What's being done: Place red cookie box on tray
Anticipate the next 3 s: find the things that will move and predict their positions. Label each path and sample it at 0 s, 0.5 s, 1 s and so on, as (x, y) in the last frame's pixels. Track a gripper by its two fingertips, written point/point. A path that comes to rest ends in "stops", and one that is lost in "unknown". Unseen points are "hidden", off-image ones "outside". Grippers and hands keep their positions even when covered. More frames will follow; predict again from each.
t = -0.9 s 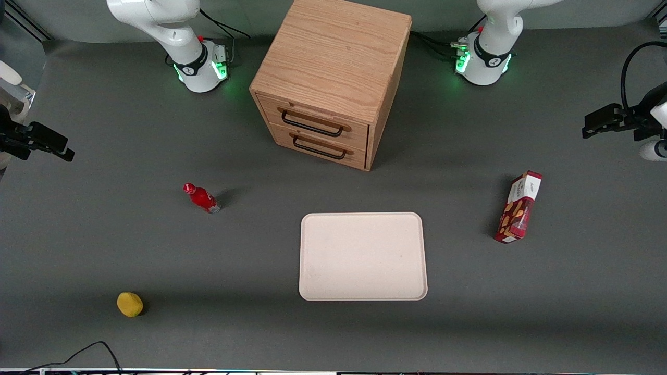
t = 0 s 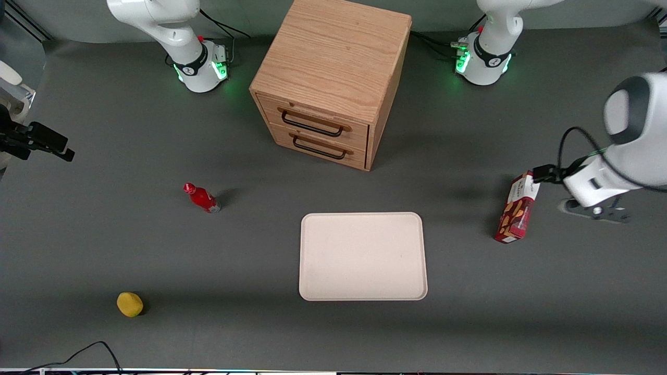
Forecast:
red cookie box: (518, 207) (518, 207) (518, 207) (536, 204) (496, 197) (446, 229) (418, 248)
right gripper: (528, 180)/(529, 173) (518, 191)/(523, 182) (509, 202)/(517, 192) (530, 202)/(536, 194) (490, 194)/(493, 186) (438, 227)/(444, 220) (409, 246)/(416, 239)

